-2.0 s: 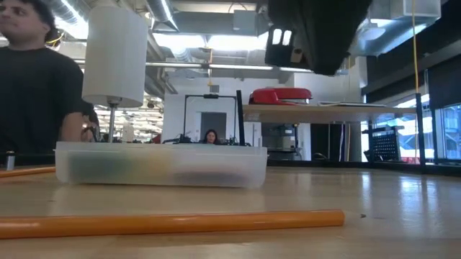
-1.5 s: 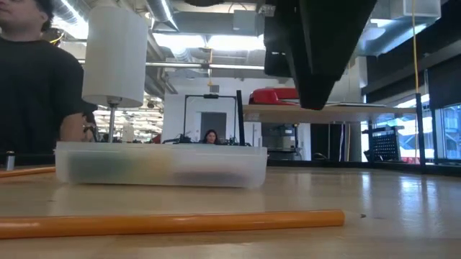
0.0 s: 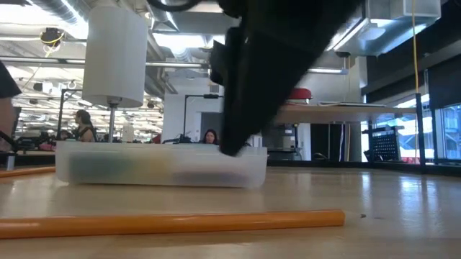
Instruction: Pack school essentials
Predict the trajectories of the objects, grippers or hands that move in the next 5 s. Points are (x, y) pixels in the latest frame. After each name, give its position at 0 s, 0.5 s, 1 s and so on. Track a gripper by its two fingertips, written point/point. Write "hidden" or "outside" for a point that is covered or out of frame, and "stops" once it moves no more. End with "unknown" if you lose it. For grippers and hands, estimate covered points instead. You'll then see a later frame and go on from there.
orange pencil: (166, 224) (166, 224) (166, 224) (166, 224) (166, 224) (164, 224) (161, 223) (159, 223) (160, 225) (164, 228) (157, 228)
robot's right gripper: (245, 130)/(228, 153) (172, 108)/(182, 138) (210, 185)/(196, 186) (224, 242)/(203, 218) (221, 242)/(202, 218) (214, 239)/(200, 219) (211, 236)/(202, 222) (208, 234)/(203, 226) (213, 236)/(210, 233) (207, 255)/(203, 248) (201, 250)/(198, 244)

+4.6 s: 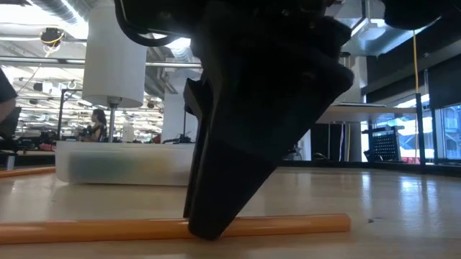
orange pencil: (165, 229) (155, 227) (143, 229) (138, 227) (132, 226) (129, 225) (128, 225) (127, 224) (125, 203) (124, 181) (131, 153)
robot's right gripper: (209, 257)/(202, 247) (200, 248)/(198, 245) (188, 242)/(188, 242) (167, 243)/(167, 236) (168, 245)/(166, 235) (168, 243)/(168, 240) (164, 238)/(163, 235) (162, 230)/(162, 227) (161, 196)/(161, 195) (152, 186)/(153, 186) (162, 150)/(163, 152)

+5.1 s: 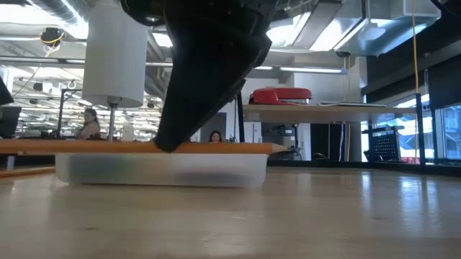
orange pencil: (133, 147) (132, 104) (155, 113) (174, 125) (176, 131) (174, 136) (175, 142) (185, 148) (179, 158) (177, 166) (177, 168)
robot's right gripper: (164, 148)/(165, 150) (162, 104)/(163, 107) (174, 113)/(175, 115) (187, 126)/(189, 126) (185, 128)/(187, 129) (180, 134)/(182, 134) (182, 144)/(184, 144) (188, 146)/(189, 146) (186, 154)/(187, 153) (186, 154)/(188, 153) (187, 146)/(191, 145)

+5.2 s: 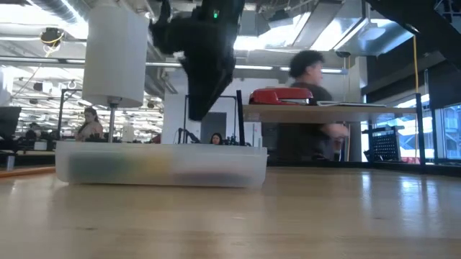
robot's left gripper: outside (33, 18)/outside outside/(45, 62) outside/(52, 137) outside/(57, 156) (16, 155)/(70, 155) (7, 172)/(61, 177) (8, 174)/(66, 176) (9, 174)/(65, 177) (14, 175)/(57, 177) (13, 176)/(48, 178)
robot's right gripper: (193, 123)/(198, 123) (219, 60)/(223, 64) outside outside outside outside stops

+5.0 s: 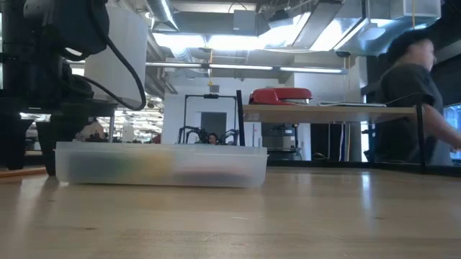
orange pencil: (26, 172) (26, 172) (26, 172) (25, 173) (25, 172) (23, 168) (21, 153) (26, 134) (43, 111) (88, 92) (142, 96)
robot's left gripper: (13, 176)/(48, 178) (16, 176)/(39, 178) (21, 177)/(30, 178) (24, 178)/(26, 178) (24, 177)/(27, 178) (23, 172)/(25, 172) (24, 159)/(26, 160) (32, 134)/(32, 134) (41, 119)/(40, 119) (101, 86)/(99, 85) (155, 90)/(154, 89)

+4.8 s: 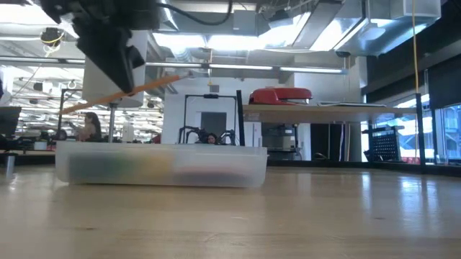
orange pencil: (177, 169) (177, 169) (177, 169) (177, 169) (177, 169) (177, 169) (174, 169) (166, 169) stops
orange pencil: (125, 94) (167, 101) (168, 120) (169, 135) (173, 134) (180, 137) (180, 151) (171, 161) (167, 166) stops
translucent plastic pencil box: (161, 165) (161, 165) (161, 165) (161, 165) (161, 165) (161, 165) (157, 165) (149, 165) stops
robot's left gripper: (132, 93)/(131, 92) (176, 97)/(175, 96) (175, 129)/(175, 129) (175, 134)/(174, 134) (176, 136)/(175, 136) (187, 131)/(187, 131) (184, 151)/(183, 151) (183, 152)/(181, 153) (185, 145)/(183, 145) (155, 104)/(152, 98) (88, 86)/(88, 76)

